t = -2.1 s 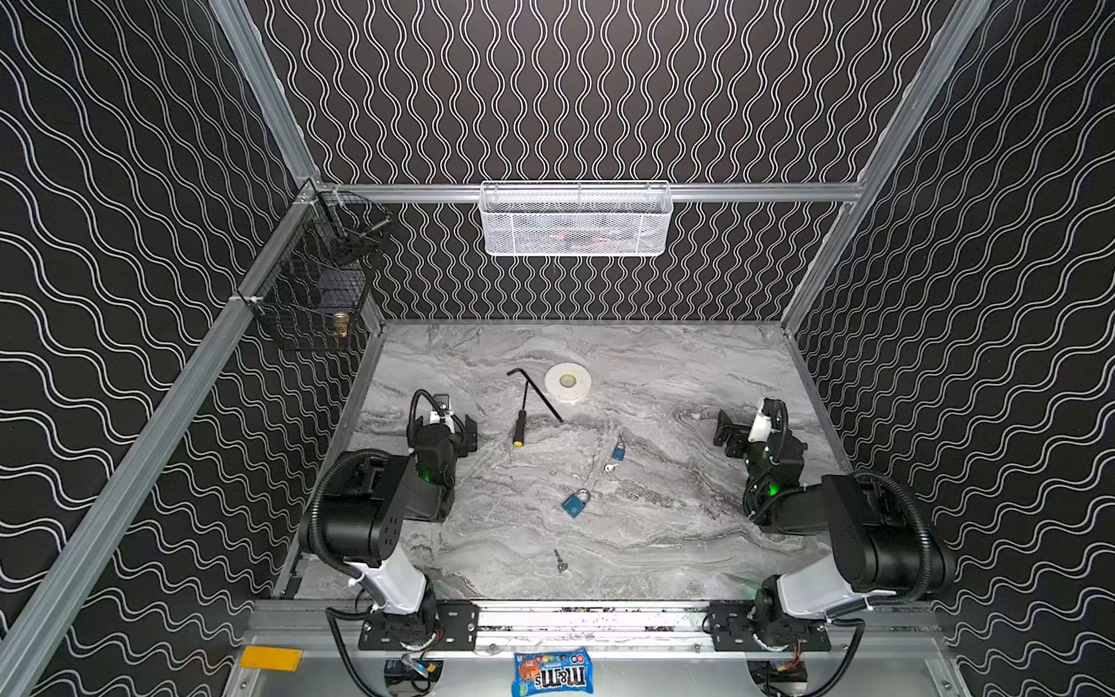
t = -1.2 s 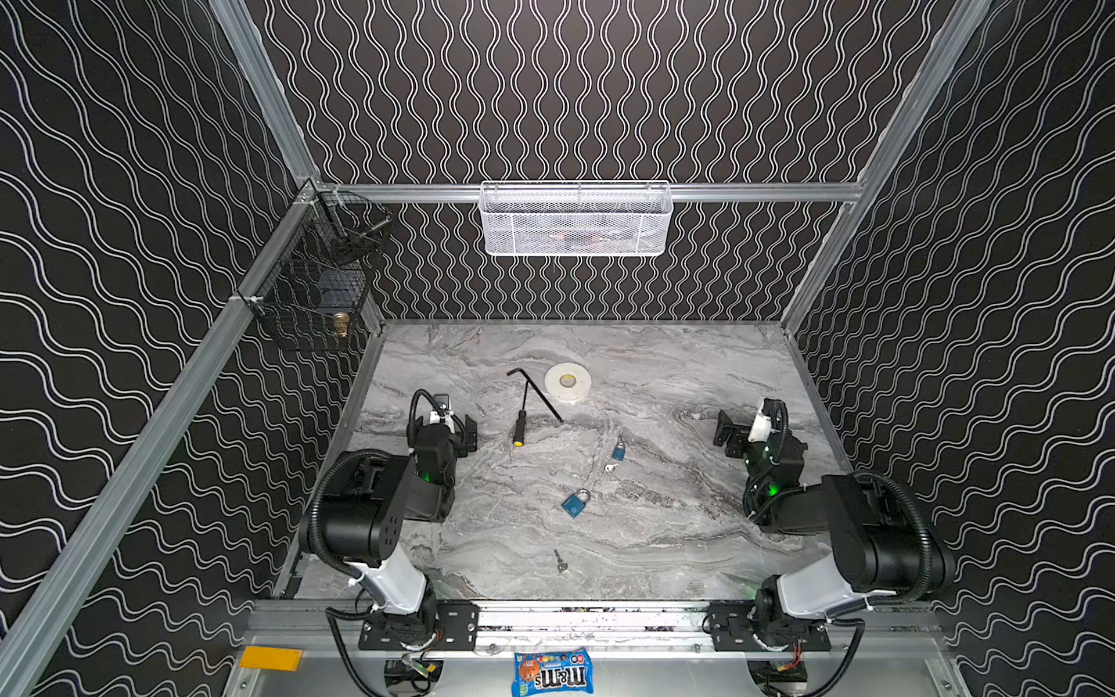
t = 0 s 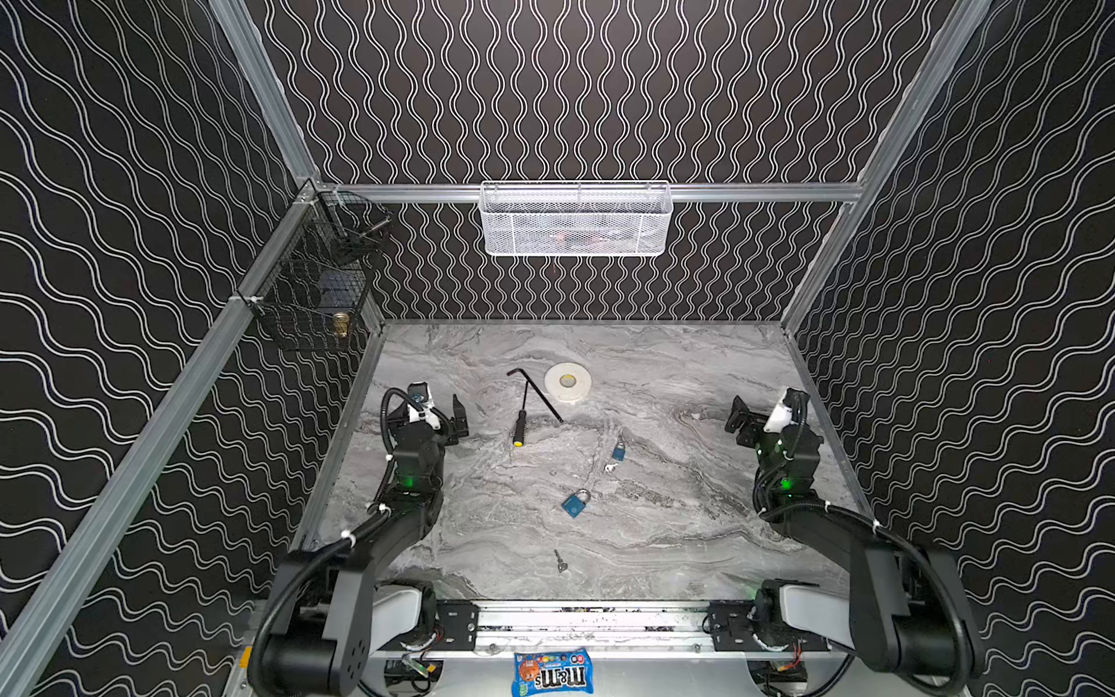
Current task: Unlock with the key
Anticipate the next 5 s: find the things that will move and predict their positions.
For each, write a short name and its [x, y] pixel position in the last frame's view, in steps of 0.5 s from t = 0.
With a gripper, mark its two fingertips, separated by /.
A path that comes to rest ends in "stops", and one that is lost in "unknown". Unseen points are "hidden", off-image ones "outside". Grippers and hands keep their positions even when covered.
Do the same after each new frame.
robot's left gripper: [407, 403]/[453, 397] [423, 411]/[461, 394] [453, 420]/[487, 405] [494, 446]/[529, 439] [500, 460]/[536, 453] [497, 464]/[534, 457] [495, 465]/[532, 458] [501, 463]/[536, 455] [506, 462]/[541, 454] stops
robot's right gripper: [738, 398]/[780, 408] [741, 393]/[774, 416] [681, 412]/[716, 424] [622, 462]/[655, 462] [596, 463]/[625, 464] [590, 467]/[617, 469] [572, 466]/[600, 464] [589, 463]/[609, 463] [595, 464]/[607, 466] stops

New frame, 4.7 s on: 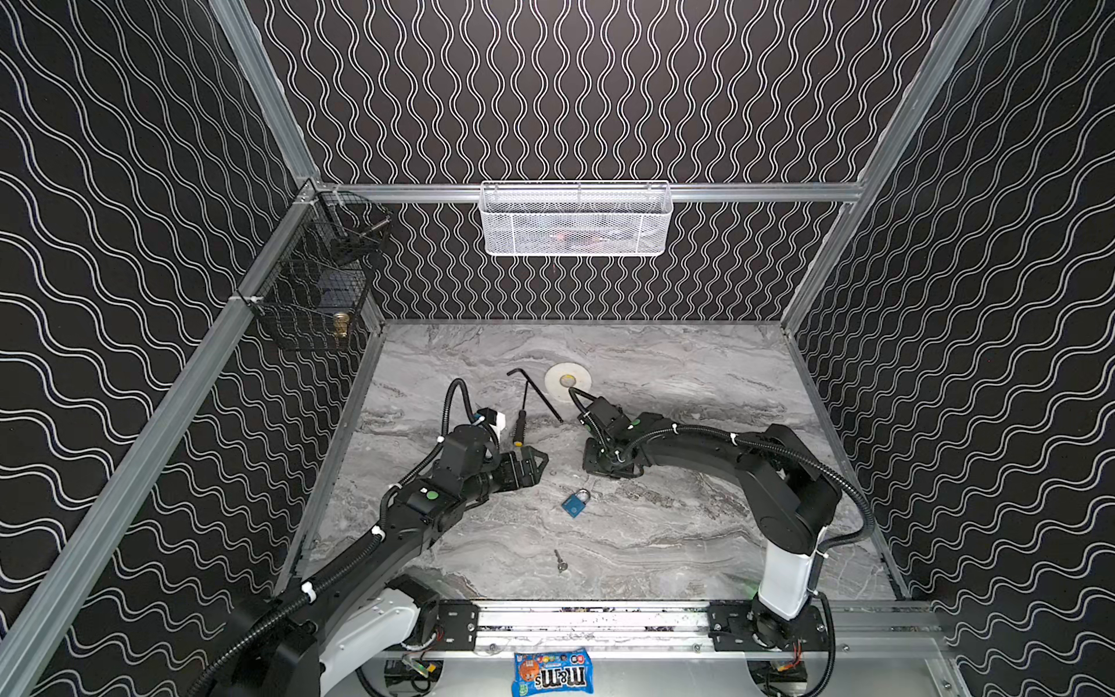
robot's left gripper: [512, 464]/[546, 458] [514, 467]/[548, 460] [517, 466]/[552, 459] [521, 462]/[554, 452] [530, 459]/[561, 446] [538, 446]/[566, 435] [547, 445]/[566, 420] [548, 431]/[572, 422] [559, 434]/[577, 450] [584, 428]/[596, 443] [589, 429]/[595, 437]
robot's right gripper: [592, 466]/[599, 468] [591, 466]/[597, 467] [593, 465]/[595, 465] [600, 462]/[600, 462] [603, 462]/[604, 462] [602, 447]/[602, 447] [599, 444]/[599, 444] [594, 435]/[594, 435] stops

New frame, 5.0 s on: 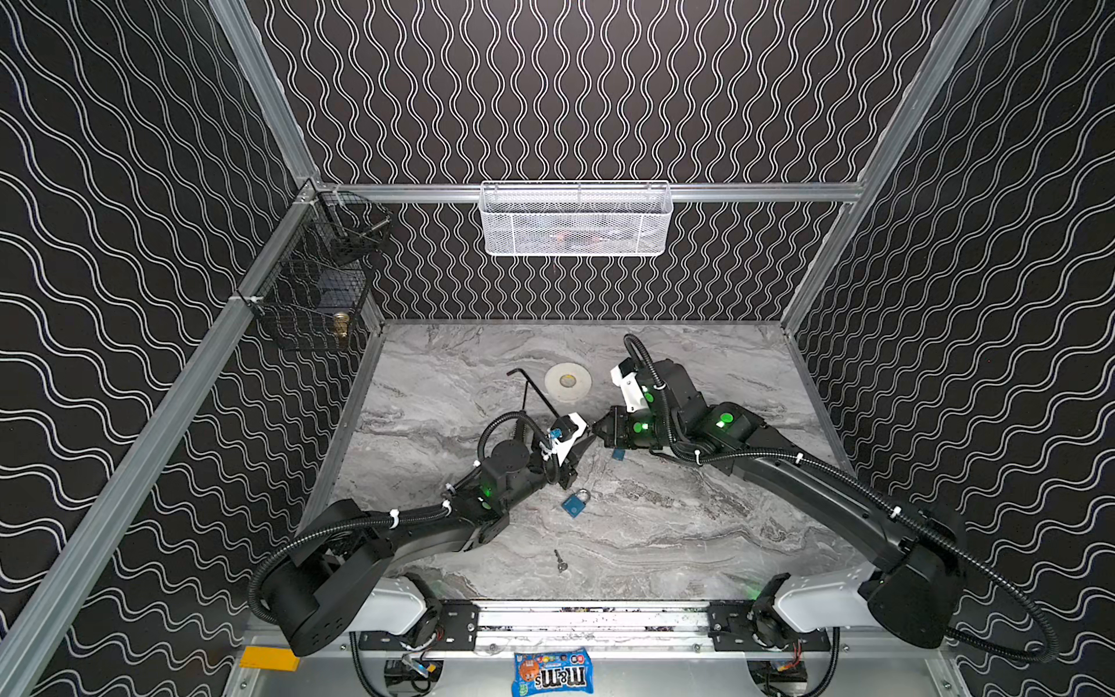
robot's left gripper: [589, 429]/[595, 436] [595, 432]/[596, 433] [605, 431]/[605, 431] [606, 435]/[606, 435] [612, 435]/[612, 435] [612, 435]/[612, 435] [612, 436]/[612, 436] [614, 437]/[614, 437] [613, 431]/[617, 437] [601, 419]/[613, 438] [573, 391]/[586, 392]
robot's right gripper: [593, 429]/[593, 429] [595, 429]/[595, 429] [608, 415]/[613, 416] [607, 415]/[615, 412] [601, 429]/[607, 423] [600, 428]/[604, 424] [603, 425]/[605, 423] [605, 424]/[605, 423] [607, 420]/[607, 419] [610, 410]/[610, 410] [612, 392]/[612, 392]

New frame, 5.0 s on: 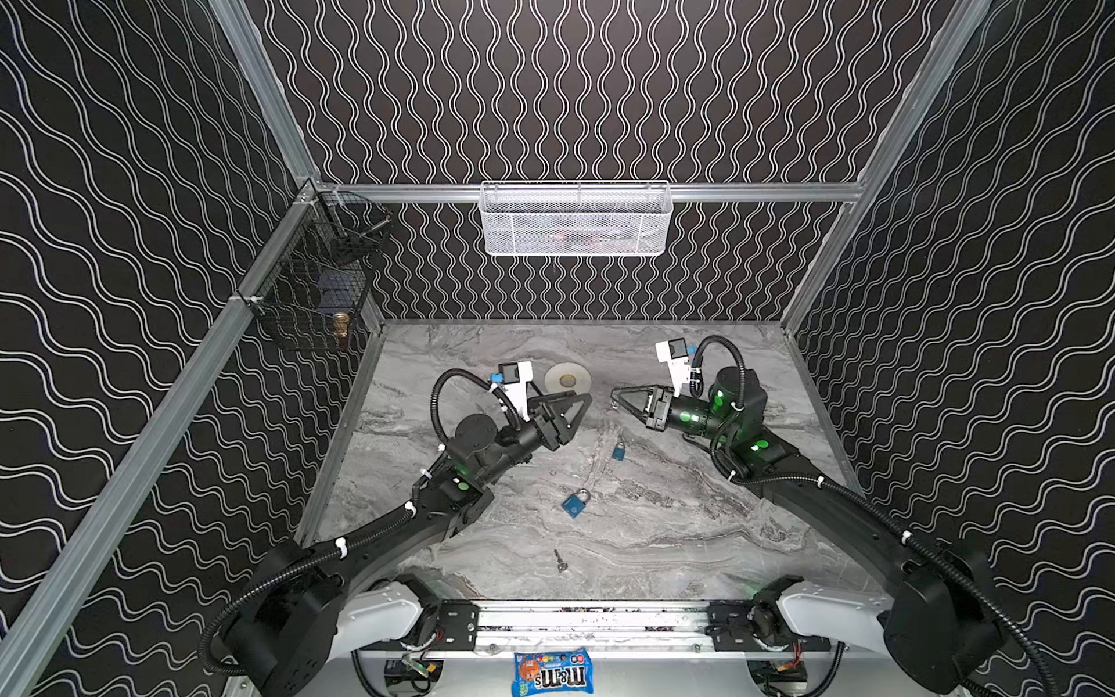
small silver key: [608, 394] [604, 385] [600, 378] [601, 380] [602, 380] [607, 390] [612, 417] [618, 437] [624, 441] [627, 444] [639, 448]
robot's left gripper: [574, 393]/[588, 395] [588, 383]/[594, 377] [595, 384]/[598, 381] [593, 384]/[594, 383] [597, 379]/[597, 379] [598, 379]/[598, 379] [606, 422]/[606, 422] [616, 434]/[616, 434] [625, 437]/[625, 437] [626, 438]/[626, 438] [625, 424]/[636, 434]
robot's right gripper: [612, 393]/[612, 393] [606, 379]/[606, 379] [604, 375]/[604, 375] [605, 375]/[605, 375] [608, 371]/[609, 371] [625, 373]/[632, 375] [626, 428]/[632, 424] [622, 445]/[624, 439] [623, 448]/[623, 446] [629, 447]/[629, 447] [633, 448]/[633, 448]

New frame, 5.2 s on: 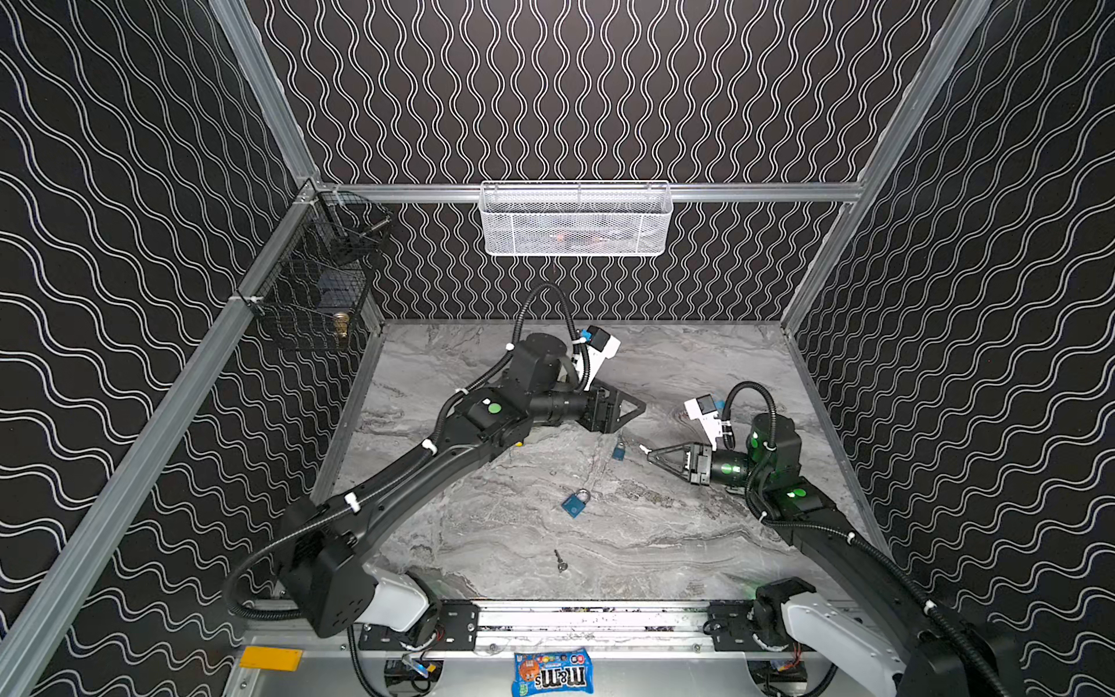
small silver key: [645, 450] [659, 481] hidden hidden hidden hidden hidden hidden hidden hidden [643, 472]
robot's left gripper: [620, 394]/[643, 405] [609, 428]/[640, 434] [608, 449]/[635, 455] [608, 455]/[631, 459] [610, 454]/[629, 458] [612, 454]/[627, 457] [613, 453]/[627, 456] [613, 453]/[625, 455] [616, 452]/[626, 454] [613, 447]/[622, 448] [602, 435]/[612, 433]
robot's right gripper: [648, 456]/[648, 456] [661, 480]/[661, 480] [665, 492]/[665, 492] [665, 490]/[665, 490] [664, 490]/[665, 491] [663, 491]/[664, 492] [663, 491]/[663, 491] [663, 492]/[663, 492] [663, 489]/[663, 490] [664, 484]/[665, 484] [651, 473]/[652, 473]

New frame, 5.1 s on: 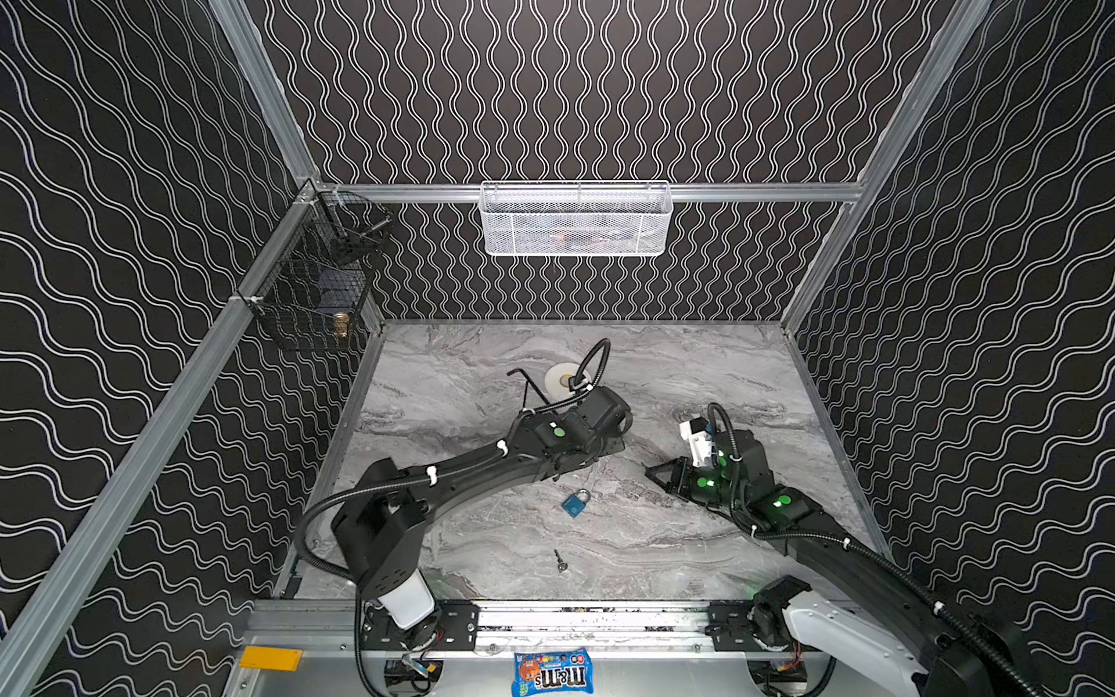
small silver key: [643, 472] [616, 466] [601, 453] hidden hidden hidden hidden hidden hidden hidden hidden
robot's right gripper: [646, 472]/[646, 472] [618, 466]/[618, 467] [604, 451]/[605, 452] [597, 442]/[598, 442] [596, 440]/[597, 440] [595, 438]/[595, 438] [592, 439]/[593, 439] [598, 438]/[598, 438] [596, 447]/[596, 447] [592, 461]/[592, 461] [597, 450]/[597, 450]

